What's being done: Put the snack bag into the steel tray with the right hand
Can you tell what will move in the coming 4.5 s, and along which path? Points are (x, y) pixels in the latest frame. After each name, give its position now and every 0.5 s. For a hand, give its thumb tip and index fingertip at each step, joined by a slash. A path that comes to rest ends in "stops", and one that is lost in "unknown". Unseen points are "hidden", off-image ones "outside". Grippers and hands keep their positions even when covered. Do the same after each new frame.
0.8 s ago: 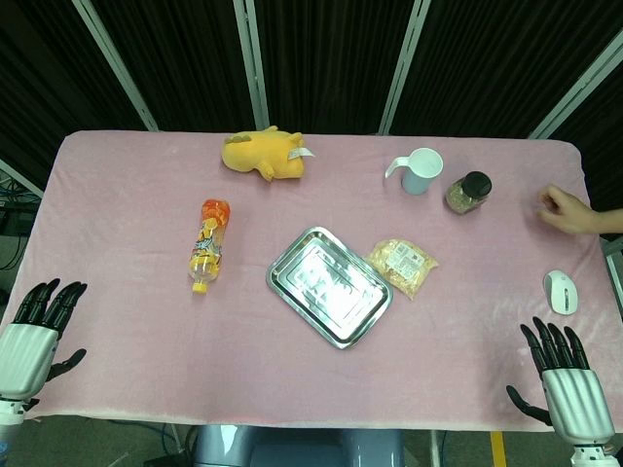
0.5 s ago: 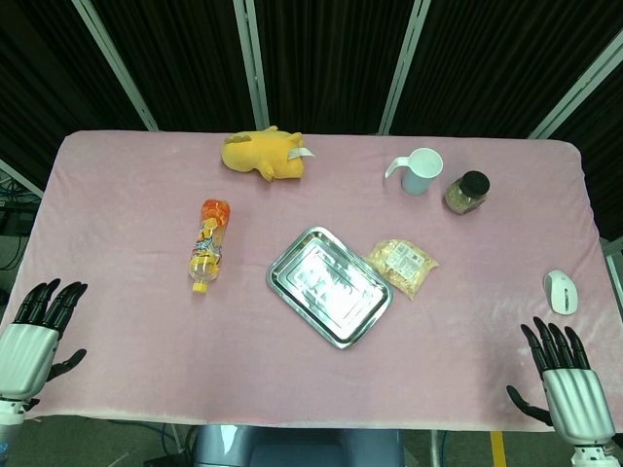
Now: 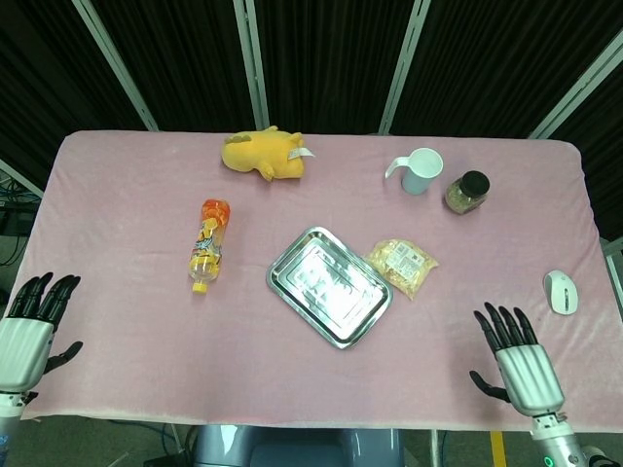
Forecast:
clear snack bag: (402, 267) (402, 267) (402, 267) (401, 265) (397, 263) (374, 268) (335, 295) (320, 314) (330, 314) (334, 314)
left robot hand: (82, 343)/(79, 277) (82, 336)/(78, 271) (81, 328)/(77, 264) (83, 322)/(80, 260) (86, 320)/(83, 258) (87, 322)/(84, 259) (84, 325)/(79, 261) (80, 328)/(74, 262) (80, 333)/(75, 268) (81, 338)/(77, 272)
right robot hand: (471, 372)/(475, 311) (436, 337)/(433, 280) (407, 304)/(398, 251) (408, 291)/(399, 240) (409, 281)/(401, 247) (390, 283)/(378, 251) (350, 304)/(331, 266) (333, 314)/(312, 265) (420, 324)/(417, 265) (483, 334)/(493, 270)

